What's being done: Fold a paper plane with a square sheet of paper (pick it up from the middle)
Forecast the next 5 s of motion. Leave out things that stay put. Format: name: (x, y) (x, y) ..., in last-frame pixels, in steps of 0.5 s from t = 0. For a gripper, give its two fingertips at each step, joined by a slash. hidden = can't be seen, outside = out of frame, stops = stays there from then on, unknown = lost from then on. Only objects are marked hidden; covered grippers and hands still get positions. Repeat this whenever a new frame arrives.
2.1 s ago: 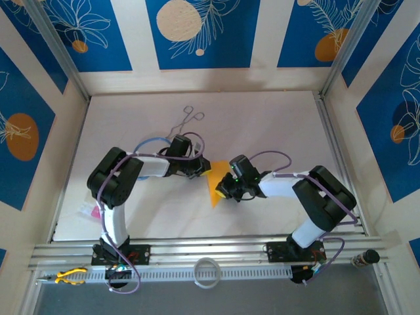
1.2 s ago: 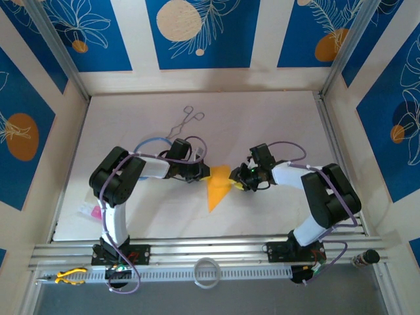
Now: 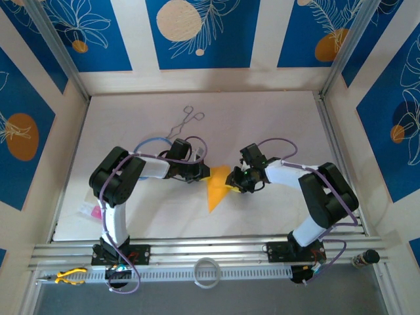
robot's right gripper: (228, 185)/(232, 188) (229, 184)/(233, 186) (230, 185)/(234, 188) (226, 184)/(230, 186) (229, 186)/(233, 189) (225, 183)/(229, 186) (222, 177)/(228, 180) (223, 175)/(225, 176) (229, 178)/(229, 178) stops

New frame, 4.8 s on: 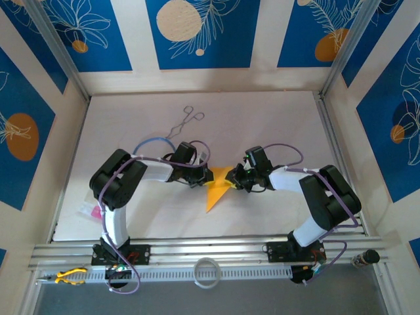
robot's left gripper: (215, 181)/(215, 181) (215, 181)/(215, 181) (214, 181)/(215, 181) (215, 179)/(222, 181) (216, 191)/(225, 198) (214, 190)/(219, 196) (215, 192)/(216, 193) (215, 195)/(217, 196) (219, 195)/(219, 195) (219, 192)/(219, 192) (218, 192)/(218, 192)
robot's right gripper: (226, 180)/(228, 182) (226, 175)/(229, 178) (228, 178)/(228, 178) (232, 176)/(232, 176) (232, 174)/(232, 174) (232, 174)/(232, 174) (232, 174)/(232, 174) (238, 174)/(241, 178) (244, 174)/(248, 178) (237, 176)/(240, 179) (231, 181)/(232, 182)

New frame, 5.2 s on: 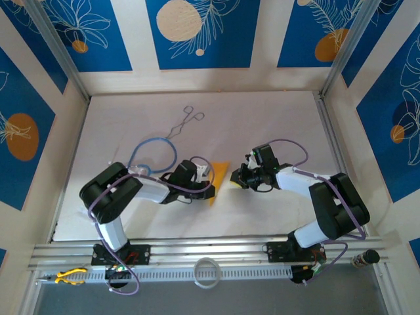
robot's left gripper: (215, 192)/(216, 192) (216, 191)/(216, 191) (217, 190)/(217, 190) (217, 191)/(217, 191) (216, 191)/(216, 191) (216, 191)/(216, 191) (215, 191)/(215, 191) (211, 195)/(212, 195) (208, 198)/(211, 198) stops
robot's right gripper: (231, 180)/(232, 181) (228, 179)/(229, 180) (225, 178)/(226, 179) (219, 176)/(220, 177) stops

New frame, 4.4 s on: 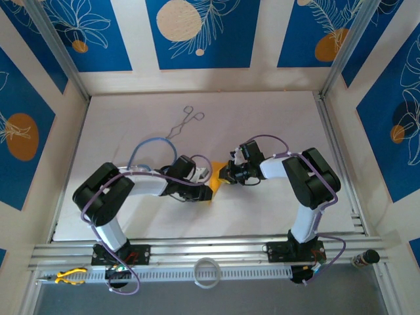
robot's left gripper: (208, 199)/(212, 199) (208, 200)/(210, 200) (207, 200)/(208, 200) (208, 192)/(212, 192) (211, 192)/(215, 191) (213, 192)/(214, 191) stops
robot's right gripper: (218, 178)/(219, 178) (218, 178)/(219, 178) (218, 178)/(219, 178) (218, 178)/(219, 178) (218, 178)/(219, 178) (218, 178)/(219, 178) (222, 170)/(224, 171) (218, 176)/(219, 177) (220, 173)/(222, 174) (218, 175)/(220, 175) (216, 175)/(217, 176)

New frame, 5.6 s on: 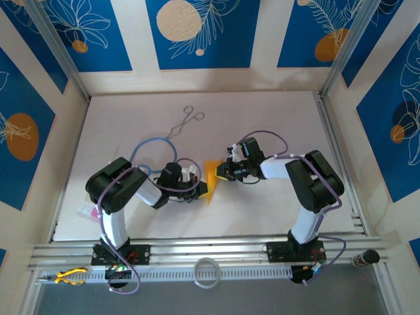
robot's left gripper: (210, 190)/(211, 190) (209, 189)/(209, 189) (208, 189)/(209, 188) (205, 190)/(207, 188) (200, 190)/(207, 188) stops

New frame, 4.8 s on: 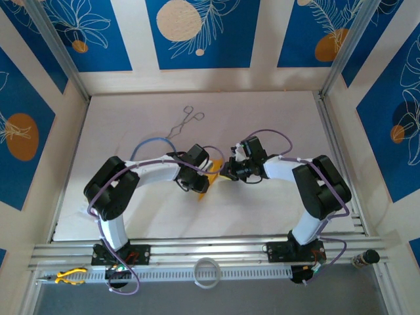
robot's left gripper: (201, 189)/(205, 191) (201, 189)/(205, 191) (201, 189)/(205, 191) (203, 194)/(208, 196) (200, 191)/(205, 192) (213, 188)/(214, 187) (210, 197)/(211, 197) (206, 196)/(207, 196) (208, 192)/(209, 191) (207, 199)/(208, 199) (206, 203)/(207, 203)

